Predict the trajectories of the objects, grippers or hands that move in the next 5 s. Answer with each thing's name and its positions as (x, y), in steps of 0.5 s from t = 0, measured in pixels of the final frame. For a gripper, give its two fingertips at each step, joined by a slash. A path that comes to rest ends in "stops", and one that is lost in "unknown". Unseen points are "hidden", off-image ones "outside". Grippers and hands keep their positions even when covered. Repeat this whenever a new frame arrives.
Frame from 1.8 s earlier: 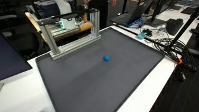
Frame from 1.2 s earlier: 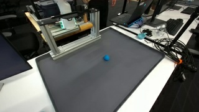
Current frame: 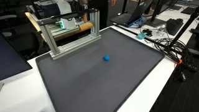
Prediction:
gripper: (79, 6)/(88, 3) (79, 6)/(89, 3) (80, 5)/(90, 3) (79, 8)/(90, 6) (79, 9)/(89, 7) (78, 9)/(88, 8) (81, 10)/(87, 9) (81, 10)/(87, 9) (80, 10)/(87, 9) (78, 8)/(87, 6) (79, 7)/(89, 5)

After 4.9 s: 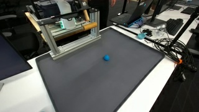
gripper: (79, 7)/(88, 5) (80, 8)/(90, 5) (80, 7)/(90, 5) (81, 6)/(91, 4) (81, 6)/(92, 5) (80, 9)/(91, 8) (79, 8)/(89, 7) (80, 8)/(90, 6) (79, 8)/(89, 7) (79, 9)/(89, 7) (81, 10)/(87, 9)

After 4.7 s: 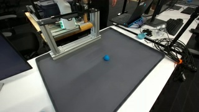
wooden dough roller: (86, 22) (86, 22) (86, 22) (86, 22) (86, 22) (91, 22) (100, 24) (106, 29) (106, 34) (106, 40) (106, 45)
gripper: (79, 9)/(88, 7) (81, 10)/(87, 9) (80, 10)/(87, 9) (81, 11)/(87, 10) (82, 11)/(87, 10) (84, 9)/(89, 8) (98, 9)/(102, 8) (103, 17)/(108, 15) (104, 19)/(108, 17) (103, 27)/(108, 25) (103, 34)/(108, 31)

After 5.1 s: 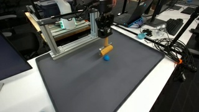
wooden dough roller: (106, 46) (107, 48) (107, 50) (107, 50) (106, 51) stops
gripper: (104, 35)/(108, 32) (105, 37)/(109, 34) (104, 39)/(109, 37) (104, 40)/(109, 38) (103, 41)/(108, 38) (103, 41)/(108, 39) stops

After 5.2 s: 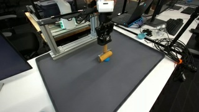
wooden dough roller: (105, 52) (105, 52) (103, 51) (100, 50) (94, 46) (101, 38) (103, 39) (105, 42) (105, 49) (105, 54) (105, 56)
gripper: (103, 42)/(107, 40) (102, 42)/(107, 40) (101, 42)/(106, 40) (98, 42)/(103, 40) (94, 39)/(98, 37) (100, 28)/(102, 25) (106, 26)/(106, 23) (105, 29)/(105, 26) (106, 38)/(105, 34) (105, 44)/(105, 40) (105, 46)/(104, 42)

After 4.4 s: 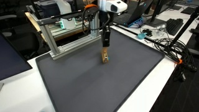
wooden dough roller: (105, 54) (105, 56) (105, 56) (105, 56) (105, 56) (106, 56) (107, 56) (107, 55) (109, 55) (110, 54) (114, 52)
gripper: (105, 43)/(105, 39) (105, 46)/(104, 42) (106, 45)/(105, 41) (106, 45)/(105, 41) (107, 45)/(106, 41) (107, 45)/(106, 41) (108, 45)/(106, 41) (109, 45)/(107, 41) (110, 44)/(108, 40) (112, 43)/(109, 40) (115, 43)/(113, 40)

